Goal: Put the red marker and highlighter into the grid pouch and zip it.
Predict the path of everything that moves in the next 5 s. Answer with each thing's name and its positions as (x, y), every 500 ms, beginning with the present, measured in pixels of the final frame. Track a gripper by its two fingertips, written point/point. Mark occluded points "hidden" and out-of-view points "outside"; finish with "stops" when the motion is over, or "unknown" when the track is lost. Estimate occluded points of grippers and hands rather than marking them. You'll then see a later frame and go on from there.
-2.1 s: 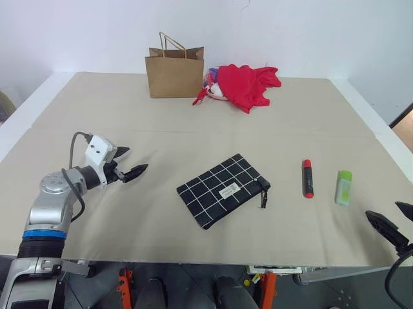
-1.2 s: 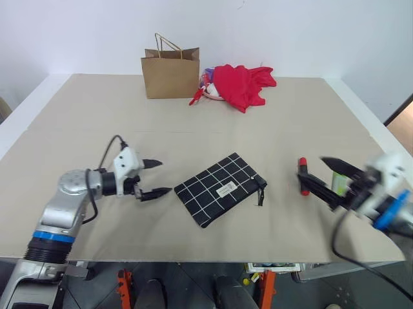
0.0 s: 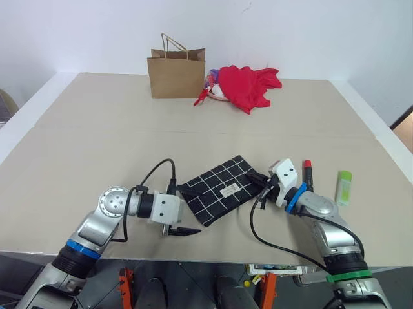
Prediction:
black grid pouch: (224, 191) (223, 189) (220, 181) (217, 174) (219, 169) (223, 171) (224, 172) (226, 173) (228, 174) (227, 174) (223, 169)
left gripper: (205, 195)/(202, 230) (215, 187)/(214, 220) (215, 181)/(213, 203) (210, 182)/(210, 191) (207, 175)/(207, 179) (208, 173)/(208, 177) (210, 175)/(210, 179) (212, 176)/(212, 180) (214, 176)/(214, 180) (215, 176)/(215, 180) (217, 176)/(217, 180)
right gripper: (245, 174)/(249, 172) (245, 175)/(248, 173) (247, 170)/(253, 165) (249, 164)/(259, 157) (254, 175)/(278, 154) (254, 195)/(270, 171) (255, 203)/(269, 180) (254, 199)/(267, 184) (246, 192)/(249, 189) (232, 197)/(235, 194) (221, 194)/(223, 191)

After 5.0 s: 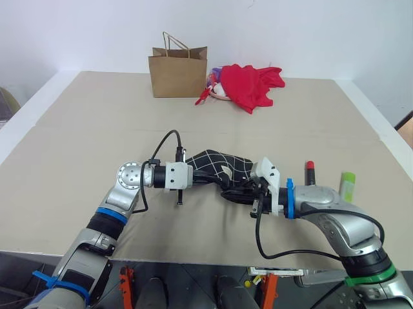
black grid pouch: (223, 169) (228, 173) (228, 171) (228, 171) (227, 171) (226, 171) (229, 171) (233, 171) (233, 171) (234, 173) (235, 175)
red-capped marker: (309, 179) (309, 179) (309, 179) (309, 179) (309, 179) (309, 179) (309, 179) (309, 179) (306, 177) (297, 171) (288, 166)
left gripper: (217, 176)/(217, 180) (214, 174)/(213, 177) (214, 170)/(213, 174) (214, 167)/(214, 170) (215, 166)/(214, 170) (216, 166)/(216, 170) (217, 167)/(216, 171) (216, 168)/(215, 172) (215, 168)/(214, 172) (214, 171)/(214, 175) (214, 174)/(213, 178)
right gripper: (221, 194)/(223, 191) (239, 193)/(242, 190) (238, 185)/(240, 182) (230, 183)/(233, 180) (222, 179)/(224, 176) (201, 176)/(203, 173) (214, 169)/(222, 157) (267, 164)/(281, 149) (300, 174)/(312, 172) (298, 175)/(307, 169) (296, 176)/(303, 167)

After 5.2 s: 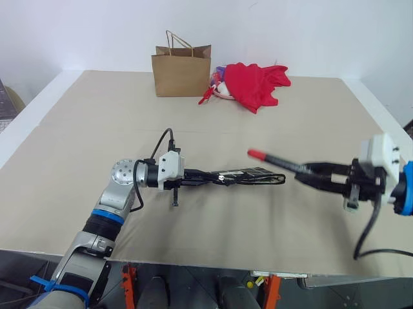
black grid pouch: (235, 176) (236, 177) (236, 178) (239, 180) (240, 180) (241, 181) (241, 182) (240, 181) (241, 181) (243, 183) (244, 183)
red-capped marker: (285, 164) (288, 191) (290, 189) (271, 186) (256, 181) (252, 181) (252, 183) (252, 183) (252, 184) (255, 185) (259, 185)
green highlighter: hidden (345, 189) (345, 189) hidden (345, 189) (345, 189) (346, 189) (344, 188) (320, 183) (288, 189) (289, 199)
left gripper: (214, 175)/(213, 180) (214, 176)/(214, 180) (215, 176)/(214, 180) (218, 178)/(217, 182) (220, 178)/(219, 183) (219, 179)/(218, 183) (218, 179)/(217, 183) (218, 179)/(217, 183) (218, 180)/(217, 185) (220, 182)/(219, 186) (221, 182)/(220, 187)
right gripper: (295, 177)/(301, 165) (303, 203)/(306, 190) (305, 201)/(308, 189) (284, 196)/(288, 183) (271, 205)/(271, 177) (301, 190)/(316, 166) (327, 183)/(353, 176) (331, 192)/(352, 191) (316, 192)/(326, 182) (290, 200)/(293, 182) (291, 208)/(293, 192)

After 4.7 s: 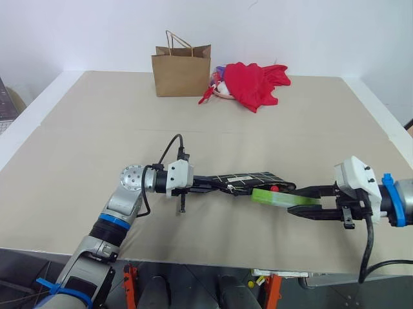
black grid pouch: (244, 183) (243, 183) (238, 182) (236, 182) (238, 183) (239, 183) (241, 181) (243, 180) (242, 184) stops
green highlighter: (286, 200) (292, 198) (279, 191) (272, 192) (283, 199) (275, 190) (264, 188) (252, 185) (246, 187) (246, 187) hidden
right gripper: (287, 210)/(290, 192) (293, 207)/(296, 191) (281, 200)/(283, 184) (273, 201)/(275, 185) (284, 208)/(286, 192) (275, 199)/(278, 183) (262, 196)/(263, 180) (254, 206)/(258, 171) (246, 216)/(246, 173) (233, 217)/(233, 175) (231, 205)/(231, 193)

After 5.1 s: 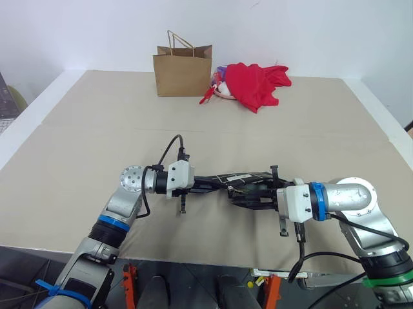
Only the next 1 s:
black grid pouch: (240, 183) (237, 182) (232, 184)
left gripper: (221, 182)/(221, 187) (216, 182)/(216, 186) (211, 170)/(212, 194)
right gripper: (231, 202)/(231, 196) (290, 198)/(289, 194) (292, 185)/(302, 167)

